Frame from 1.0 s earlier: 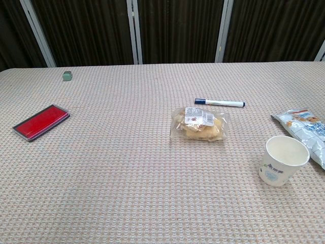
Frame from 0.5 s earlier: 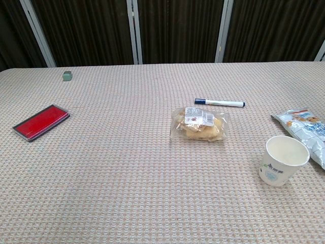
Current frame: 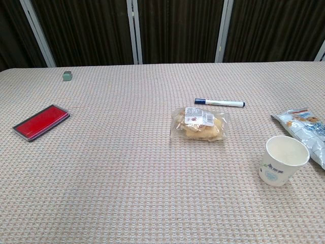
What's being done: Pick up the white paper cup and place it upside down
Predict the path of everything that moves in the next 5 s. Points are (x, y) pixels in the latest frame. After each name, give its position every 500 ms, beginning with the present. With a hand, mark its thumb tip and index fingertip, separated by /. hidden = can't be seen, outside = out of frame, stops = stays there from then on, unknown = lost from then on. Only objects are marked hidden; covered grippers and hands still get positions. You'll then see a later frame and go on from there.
white paper cup: (282, 161) (282, 161) (282, 161) (281, 158) (280, 158) (282, 161) (281, 159) (266, 149) (255, 144) (269, 142) (275, 137)
black and silver robot hand: outside (324, 147)/(292, 93) (319, 173)/(282, 119) (307, 184)/(273, 135) (299, 172)/(271, 127) (299, 173)/(272, 130) (287, 166)/(272, 137) (266, 153)/(258, 130) (257, 146)/(251, 124) (278, 147)/(270, 119) (286, 147)/(271, 113)

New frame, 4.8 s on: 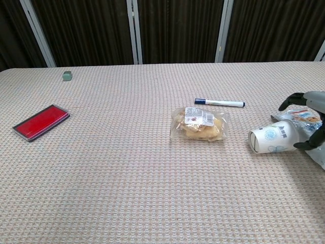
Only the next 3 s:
white paper cup: (275, 137) (275, 137) (276, 138) (261, 127) (241, 126) (241, 135) (245, 144)
black and silver robot hand: (294, 145)/(279, 110) (273, 149)/(259, 118) (268, 151)/(258, 128) (253, 136)/(249, 114) (234, 127)/(239, 107) (239, 135)/(248, 114) (249, 145)/(258, 123)

